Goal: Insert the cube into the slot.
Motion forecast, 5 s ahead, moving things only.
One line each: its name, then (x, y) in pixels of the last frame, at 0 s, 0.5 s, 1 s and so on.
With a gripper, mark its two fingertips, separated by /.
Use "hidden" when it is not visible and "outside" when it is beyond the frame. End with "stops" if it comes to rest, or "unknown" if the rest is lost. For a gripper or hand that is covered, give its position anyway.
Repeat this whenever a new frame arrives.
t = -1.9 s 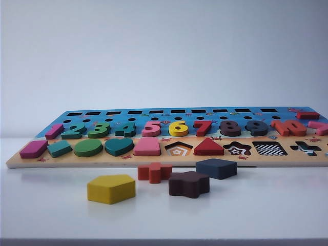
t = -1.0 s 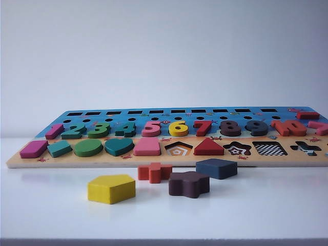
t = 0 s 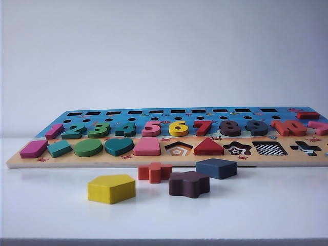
robot's left gripper: outside outside (32, 1)/(32, 1) (28, 12)/(28, 12) stops
robot's right gripper: outside outside outside outside/(294, 4) (238, 47)/(259, 65) (205, 67)/(235, 93) (205, 114)/(242, 127) (191, 124)/(239, 138) (193, 143)/(239, 153) (193, 150)/(236, 157) (195, 159)/(234, 163)

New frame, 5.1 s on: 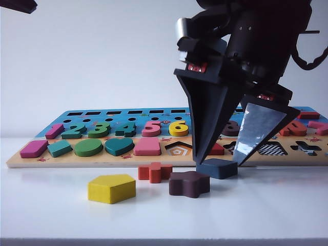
dark blue square block: (217, 169) (217, 169) (217, 169) (217, 169) (217, 169) (217, 169) (219, 128) (228, 45) (268, 59) (269, 75) (264, 105)
robot's right gripper: (196, 163)/(235, 165) (197, 162)/(226, 164) (199, 162)/(228, 164) (198, 163)/(229, 164) (200, 170)/(228, 170) (207, 170)/(226, 169) (209, 127)/(227, 130) (216, 39)/(236, 51) (258, 58)/(280, 63) (255, 72)/(280, 77) (250, 105)/(275, 107)

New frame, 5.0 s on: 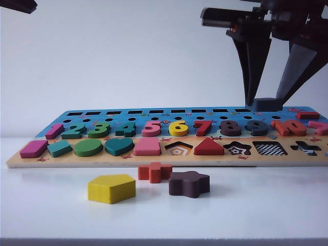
dark blue square block: (264, 105) (271, 126) (264, 127) (265, 127) (266, 136) (267, 139) (268, 141) (269, 140) (276, 137) (274, 139) (270, 139)
robot's right gripper: (250, 106)/(275, 107) (267, 132)/(292, 133) (245, 126)/(269, 128) (252, 126)/(275, 129) (256, 139)/(280, 141) (254, 140)/(277, 142) (254, 141)/(277, 144) (257, 136)/(280, 138) (262, 137)/(286, 139) (259, 136)/(283, 138) (256, 139)/(280, 141)

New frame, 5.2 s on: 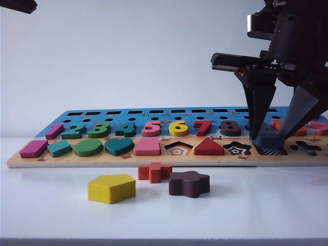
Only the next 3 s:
dark blue square block: (268, 139) (270, 140) (271, 141) (271, 142) (271, 145) stops
robot's right gripper: (253, 139)/(277, 141) (254, 139)/(278, 142) (258, 140)/(281, 142) (257, 144)/(281, 146) (257, 144)/(281, 146) (257, 144)/(280, 146) (251, 144)/(281, 147)

